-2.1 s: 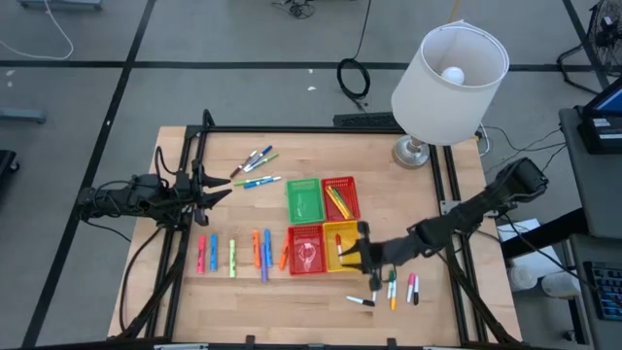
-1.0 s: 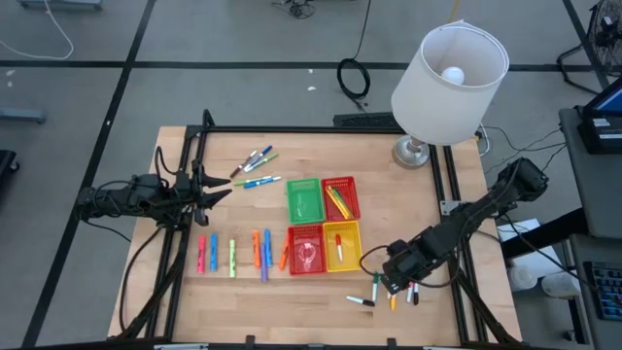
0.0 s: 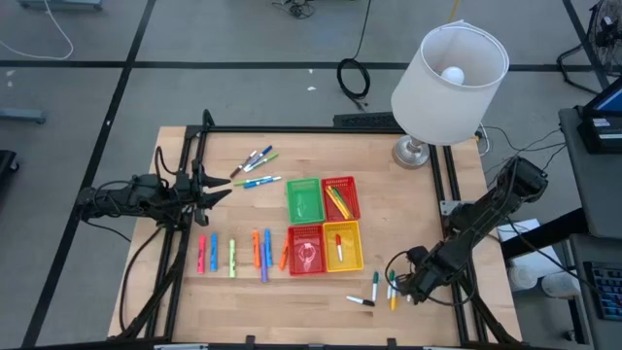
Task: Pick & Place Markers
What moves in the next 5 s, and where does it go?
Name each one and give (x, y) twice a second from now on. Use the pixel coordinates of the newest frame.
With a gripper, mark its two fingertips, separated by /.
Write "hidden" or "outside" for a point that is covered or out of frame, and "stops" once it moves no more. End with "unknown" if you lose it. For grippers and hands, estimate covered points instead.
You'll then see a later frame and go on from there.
white marker with black cap: hidden hidden hidden hidden hidden hidden (387, 232) (374, 232) (382, 225) (393, 226) (394, 232)
robot's right gripper: (417, 291)/(425, 288) (416, 287)/(425, 284) (418, 286)/(423, 285) (421, 286)/(421, 285) (418, 289)/(419, 288) (396, 270)/(397, 270) (384, 237)/(384, 237) (364, 235)/(364, 234) (379, 217)/(379, 216) (396, 228)/(395, 227) (395, 231)/(395, 230)

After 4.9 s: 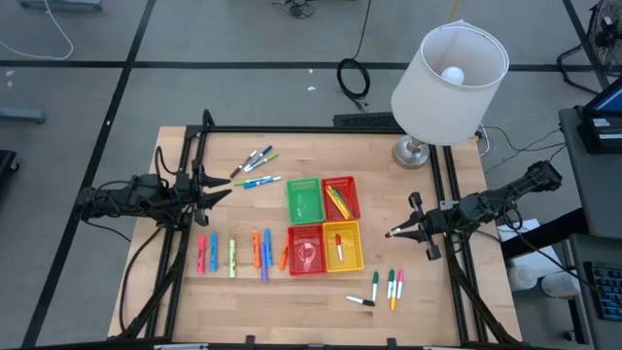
white marker with black cap: (395, 232) (392, 231) (372, 241) (354, 248) (348, 246) stops
robot's right gripper: (395, 231)/(395, 230) (394, 230)/(394, 229) (373, 241)/(373, 240) (348, 248)/(348, 246) (343, 246)/(343, 245) (343, 247)/(343, 244) (343, 247)/(343, 244) (347, 255)/(346, 252) (365, 269)/(362, 260) (385, 284)/(386, 274) (395, 280)/(400, 276)

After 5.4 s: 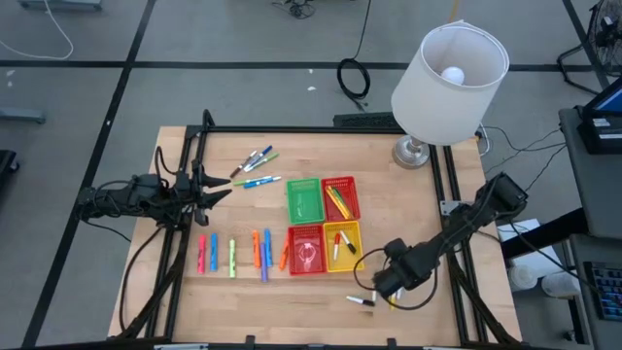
white marker with pink cap: (399, 285) (402, 283) (406, 281) (406, 280) (405, 280) (398, 277) (394, 269) (395, 260) (387, 252) (375, 234) (372, 226)
robot's right gripper: (402, 273)/(408, 270) (398, 275)/(402, 273) (403, 276)/(406, 275) (402, 276)/(405, 275) (401, 277)/(402, 277) (401, 278)/(402, 277) (404, 263)/(405, 262) (408, 254)/(409, 253) (392, 241)/(392, 240) (369, 235)/(369, 234) (366, 226)/(366, 225)

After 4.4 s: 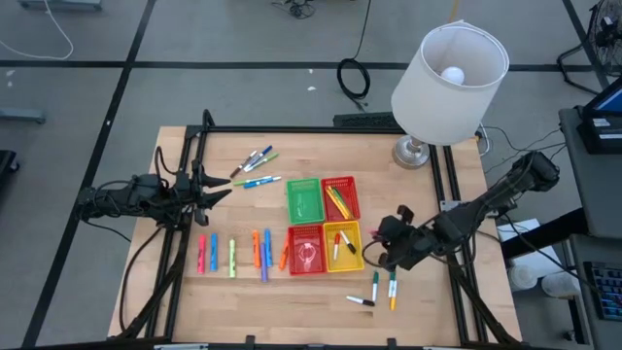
white marker with pink cap: (377, 235) (368, 231) (380, 221) (366, 235) (345, 250) (343, 254) (341, 257) (339, 259) (338, 257) stops
robot's right gripper: (374, 235)/(374, 235) (360, 231)/(361, 231) (379, 219)/(379, 219) (361, 237)/(361, 236) (337, 249)/(337, 249) (337, 246)/(337, 245) (338, 246)/(338, 244) (338, 249)/(338, 241) (360, 263)/(359, 254) (385, 281)/(388, 273) (388, 272)/(393, 268)

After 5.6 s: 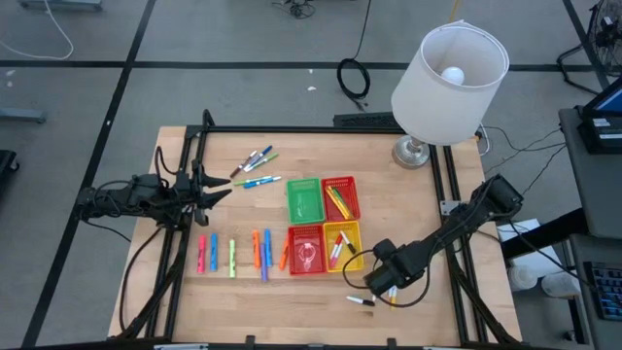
white marker with yellow cap: (394, 296) (418, 304) stops
robot's right gripper: (390, 273)/(394, 270) (388, 278)/(392, 276) (391, 277)/(394, 273) (396, 283)/(399, 280) (399, 286)/(403, 282) (397, 287)/(401, 283) (397, 287)/(401, 283) (401, 287)/(402, 286) (402, 287)/(402, 287) (400, 284)/(400, 283) (409, 265)/(409, 265)

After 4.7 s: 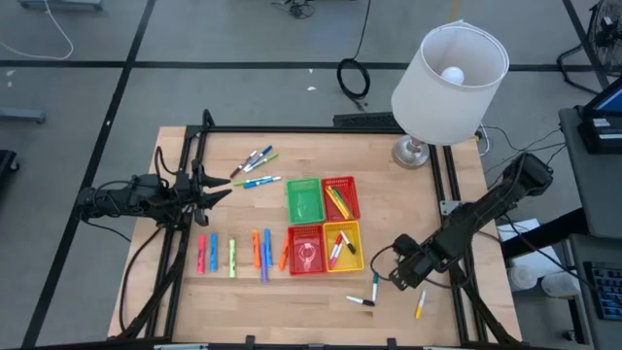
white marker with green cap: hidden hidden (390, 245) (377, 244) (364, 243) (356, 242) (352, 242) (338, 245) (341, 246) (343, 247) (341, 252)
robot's right gripper: (403, 273)/(403, 273) (407, 263)/(408, 263) (390, 246)/(390, 245) (378, 235)/(379, 234) (359, 242)/(359, 241) (354, 246)/(354, 245) (350, 244)/(350, 244) (339, 246)/(339, 245) stops

